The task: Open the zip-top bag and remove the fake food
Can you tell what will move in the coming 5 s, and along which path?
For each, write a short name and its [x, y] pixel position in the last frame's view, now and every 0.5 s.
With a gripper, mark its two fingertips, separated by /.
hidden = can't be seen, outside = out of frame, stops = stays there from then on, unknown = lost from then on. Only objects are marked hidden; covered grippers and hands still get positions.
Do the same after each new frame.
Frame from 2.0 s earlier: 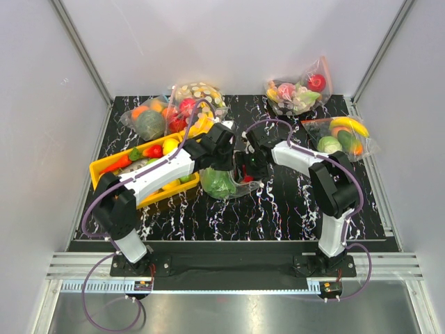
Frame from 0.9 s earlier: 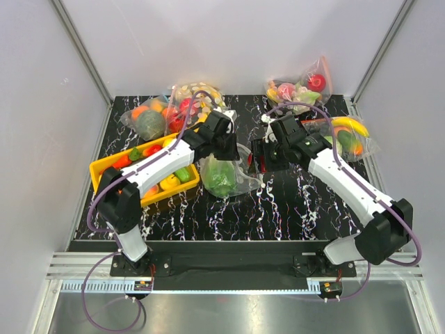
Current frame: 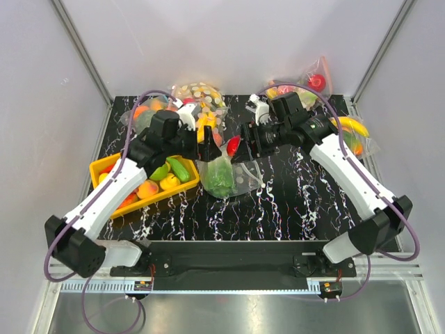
red-yellow apple: [237, 146] [224, 152] [220, 152] [221, 154] [221, 153] [221, 152] [220, 149] [219, 146] [221, 149] [207, 148] [137, 146]
robot's left gripper: [201, 149]/[221, 153] [208, 157]/[224, 169] [216, 161]/[230, 175] [215, 154]/[229, 169] [216, 155]/[229, 168] [216, 154]/[229, 167] [214, 151]/[228, 164] [212, 147]/[227, 162] [214, 149]/[229, 164] [206, 151]/[222, 162] [124, 156]/[145, 150]
robot's right gripper: [233, 161]/[245, 158] [222, 163]/[228, 164] [219, 160]/[223, 165] [219, 163]/[222, 168] [219, 161]/[222, 168] [218, 159]/[220, 167] [218, 155]/[219, 164] [216, 149]/[216, 162] [213, 146]/[215, 160] [227, 134]/[230, 146] [241, 134]/[251, 141]

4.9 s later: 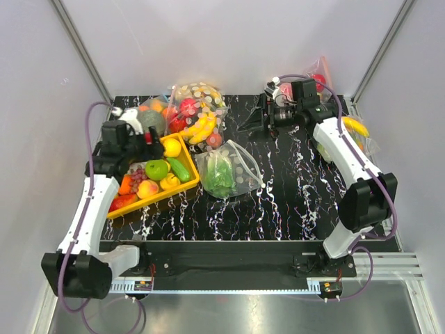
clear polka-dot zip-top bag: [228, 171] [228, 171] [228, 171] [228, 171] [228, 171] [228, 171] [229, 171] [231, 171] [242, 168] stops
red-yellow apple: [144, 139] [118, 164] [116, 168] stops
green leafy lettuce: [220, 175] [220, 175] [220, 175] [220, 175] [220, 175] [220, 175] [222, 174] [224, 174] [239, 172] [243, 173] [243, 173]
robot's left gripper: [143, 150]/[164, 149] [111, 171]/[131, 161] [104, 177]/[124, 167] [103, 177]/[125, 166] [100, 171]/[124, 161] [155, 154]/[180, 151] [215, 159]/[238, 158] [222, 159]/[245, 157] [237, 155]/[238, 155] [218, 163]/[224, 164] [214, 150]/[235, 155]
robot's right gripper: [239, 131]/[248, 139] [244, 145]/[254, 150] [247, 146]/[257, 151] [252, 147]/[266, 150] [252, 152]/[267, 154] [247, 160]/[261, 159] [244, 165]/[249, 164] [247, 163]/[247, 163] [261, 159]/[261, 159] [258, 157]/[258, 157] [252, 162]/[252, 162]

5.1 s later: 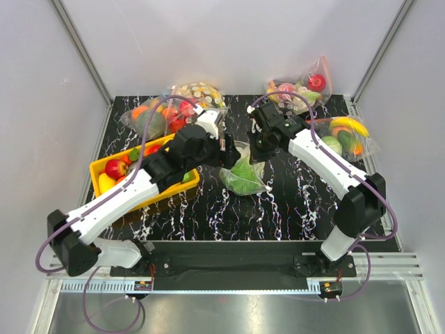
clear polka-dot zip-top bag: [243, 169] [241, 169] [241, 169] [242, 169] [243, 169] [243, 168] [243, 165] [244, 158] [248, 153] stops
green leafy lettuce: [243, 173] [242, 173] [241, 173] [242, 172] [243, 172] [244, 171] [245, 169] [248, 161] [253, 155] [254, 152] [246, 151]
robot's left gripper: [220, 149]/[240, 155] [233, 160]/[249, 168] [236, 164]/[251, 175] [229, 164]/[245, 177] [231, 160]/[247, 175] [237, 172]/[238, 173] [239, 173]/[239, 174] [242, 164]/[242, 164] [246, 157]/[247, 157] [248, 155]/[248, 155] [238, 152]/[239, 152]
robot's right gripper: [251, 162]/[251, 162] [251, 161]/[251, 161] [256, 159]/[256, 159] [258, 160]/[258, 160] [263, 161]/[263, 161] [264, 160]/[264, 160] [265, 151]/[280, 154] [276, 150]/[288, 157] [272, 152]/[280, 158] [274, 154]/[274, 154] [276, 154]/[276, 154]

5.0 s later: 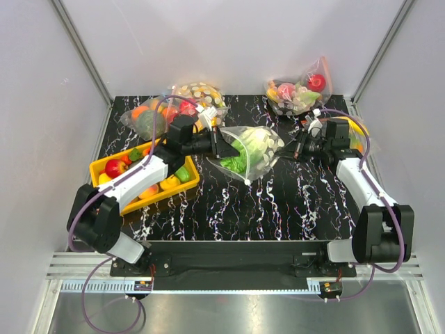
clear polka-dot zip-top bag: [248, 152] [252, 154] [257, 156] [263, 161] [268, 166] stops
green leafy lettuce: [246, 151] [239, 156] [233, 165] [220, 172] [195, 158] [150, 137] [145, 136] [146, 140] [145, 145] [142, 149] [142, 148]
robot's left gripper: [238, 152]/[239, 152] [231, 159]/[231, 159] [226, 167]/[226, 168] [216, 180]/[216, 180] [187, 157]/[188, 157] [144, 140]/[145, 140] [137, 136]/[138, 136] [140, 138]/[141, 138] [140, 144]/[144, 144] [130, 143]/[152, 147] [127, 138]/[151, 140]
robot's right gripper: [276, 154]/[276, 154] [282, 148]/[282, 148] [284, 150]/[284, 150] [292, 145]/[292, 145] [294, 148]/[301, 152] [292, 147]/[305, 155] [292, 148]/[306, 156] [292, 148]/[306, 155] [292, 149]/[306, 157] [292, 149]/[306, 157] [293, 145]/[308, 153]

